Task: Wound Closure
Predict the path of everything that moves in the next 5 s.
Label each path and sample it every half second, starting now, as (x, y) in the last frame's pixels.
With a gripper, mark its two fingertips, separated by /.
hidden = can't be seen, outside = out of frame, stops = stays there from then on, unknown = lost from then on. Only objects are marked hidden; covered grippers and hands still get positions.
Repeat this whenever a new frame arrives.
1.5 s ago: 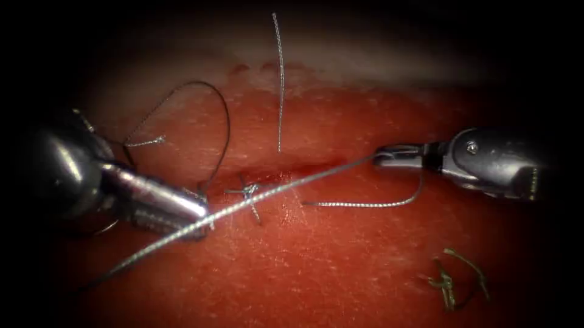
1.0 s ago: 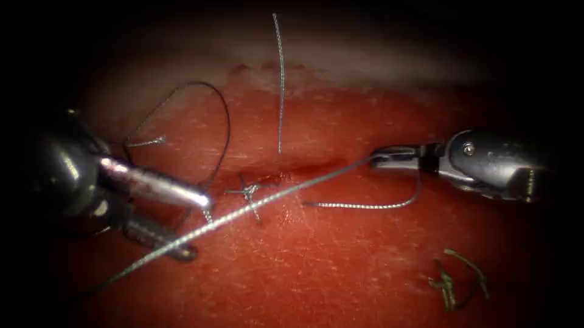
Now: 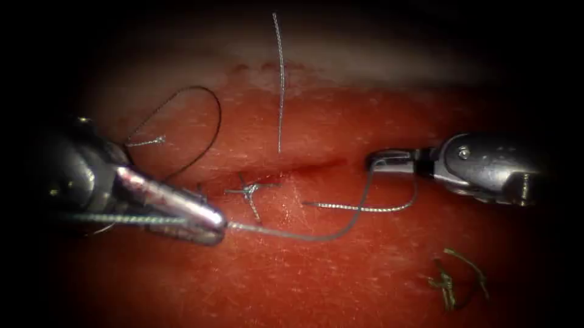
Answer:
long braided suture thread: (228, 224) (225, 205) (222, 186) (223, 165) (246, 141) (254, 146) (252, 171) (251, 195) (244, 156) (238, 148) (243, 150)
left gripper: (224, 221)/(220, 238) (212, 201)/(209, 216) (200, 180)/(198, 194) (197, 159)/(196, 171) (232, 133)/(232, 144) (255, 136)/(256, 147) (270, 158)/(272, 169) (286, 181)/(288, 191) (297, 133)/(298, 147) (312, 61)/(314, 74) (309, 70)/(310, 81)
right gripper: (369, 157)/(368, 167) (378, 145)/(378, 156) (388, 133)/(388, 146) (382, 126)/(382, 140) (313, 143)/(313, 153) (284, 139)/(281, 157) (282, 123)/(274, 156) (281, 106)/(268, 154) (260, 131)/(250, 179) (253, 144)/(245, 197) (245, 162)/(244, 212)

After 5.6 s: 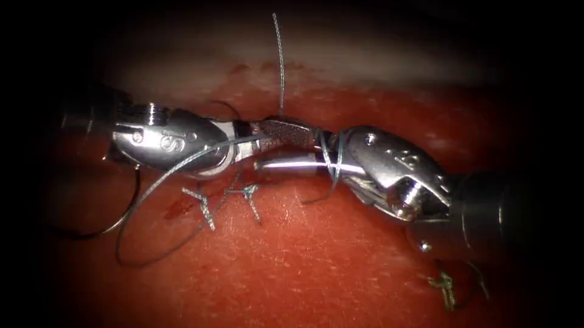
long braided suture thread: (232, 159) (223, 169) (218, 168) (215, 159) (215, 159) (210, 159) (210, 159) (206, 145) (208, 121) (233, 115) (246, 97)
left gripper: (287, 128)/(288, 138) (276, 146)/(277, 157) (276, 147)/(277, 158) (279, 129)/(280, 139) (278, 127)/(279, 137) (274, 133)/(275, 143) (254, 108)/(255, 118) (243, 93)/(244, 103) outside outside outside
right gripper: (263, 124)/(255, 167) (276, 87)/(266, 124) (284, 62)/(271, 91) (283, 44)/(258, 77) (278, 43)/(250, 67) (267, 57)/(237, 79) (261, 78)/(246, 91) (258, 117)/(253, 124) (271, 166)/(267, 174) (295, 187)/(291, 197) (298, 195)/(293, 206)

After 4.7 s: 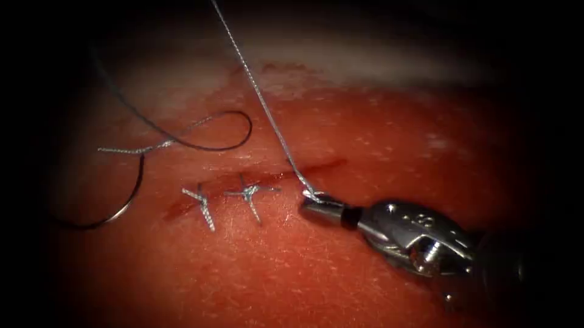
long braided suture thread: (243, 113) (248, 87) (253, 86) (237, 101) (216, 126) (214, 144) (218, 148) (263, 187) (261, 203) (233, 162) (232, 156)
curved suture needle: (123, 210) (115, 204) (117, 206) (112, 209) (104, 213) hidden hidden hidden hidden hidden hidden
left gripper: outside outside outside outside outside outside (151, 15)/(151, 29) (201, 210)/(203, 227) (259, 204)/(259, 219) (280, 146)/(282, 159) (286, 142)/(289, 154)
right gripper: (305, 196)/(300, 207) (293, 195)/(288, 205) (323, 202)/(318, 212) (340, 194)/(330, 222) (328, 172)/(313, 218) (236, 137)/(229, 156) (203, 167)/(199, 180) (233, 110)/(229, 121) (267, 90)/(264, 101) (301, 96)/(300, 109) (310, 148)/(315, 161)

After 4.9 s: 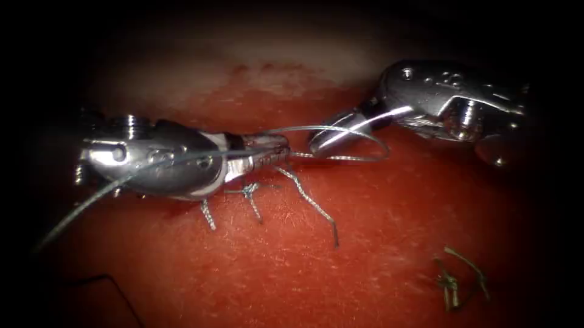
long braided suture thread: (233, 156) (229, 158) (228, 166) (228, 170) (227, 171) (224, 171) (234, 189) (261, 213) (292, 212) (293, 206) (289, 208)
left gripper: (287, 141)/(289, 153) (285, 146)/(287, 158) (284, 153)/(285, 164) (279, 157)/(281, 168) (273, 158)/(275, 168) (266, 160)/(268, 170) (253, 186)/(254, 197) (243, 242)/(243, 251) (267, 326)/(267, 327) outside outside
right gripper: (310, 141)/(313, 150) (307, 177)/(325, 205) (307, 204)/(322, 245) (315, 206)/(332, 254) (316, 212)/(344, 255) (301, 217)/(319, 252) (291, 215)/(297, 223) (282, 182)/(287, 188) (284, 147)/(289, 155) (276, 127)/(281, 137) (271, 122)/(275, 132)

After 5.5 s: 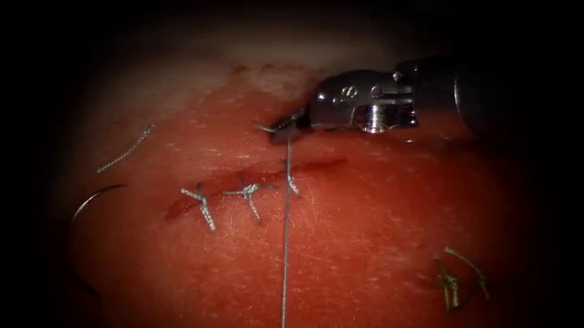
long braided suture thread: (287, 210) (293, 211) (263, 194) (234, 177) (226, 164) (217, 163) (209, 157) (204, 144) (203, 141) (209, 152) (215, 163)
left gripper: outside outside outside (281, 84)/(283, 106) (291, 69)/(293, 86) (291, 89)/(292, 101) (289, 96)/(290, 108) (284, 109)/(285, 120) (282, 122)/(283, 132) (284, 135)/(286, 145) (287, 148)/(289, 158)
right gripper: (269, 130)/(273, 140) (309, 87)/(303, 134) (287, 119)/(282, 149) (264, 151)/(261, 164) (226, 174)/(224, 185) (208, 186)/(207, 197) (188, 180)/(186, 192) (224, 159)/(220, 175) (251, 141)/(245, 164) (262, 127)/(258, 164) (273, 114)/(271, 165)

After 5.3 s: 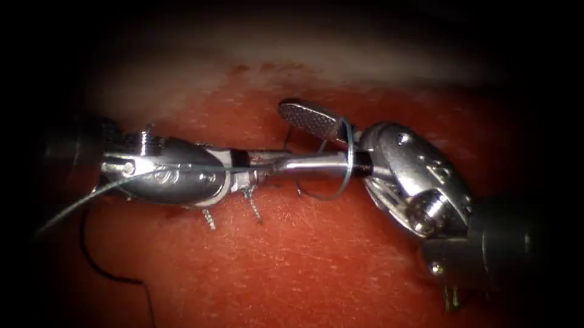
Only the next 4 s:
long braided suture thread: (219, 169) (237, 200) (228, 201) (224, 202) (220, 203) (205, 168) (219, 122) (210, 128) (208, 138)
curved suture needle: (81, 231) (93, 237) (94, 239) (94, 239) (93, 239) (94, 236) (95, 229) (88, 230) (87, 230)
left gripper: (288, 156)/(290, 166) (278, 189)/(278, 200) (278, 190)/(278, 200) (278, 190)/(278, 200) (276, 190)/(276, 200) (244, 159)/(244, 169) (147, 57)/(149, 67) outside outside
right gripper: (280, 107)/(278, 165) (314, 97)/(297, 123) (300, 138)/(292, 130) (297, 138)/(285, 120) (276, 140)/(269, 129) (273, 131)/(272, 124) (280, 154)/(278, 149) (295, 172)/(294, 166) (318, 175)/(317, 169)

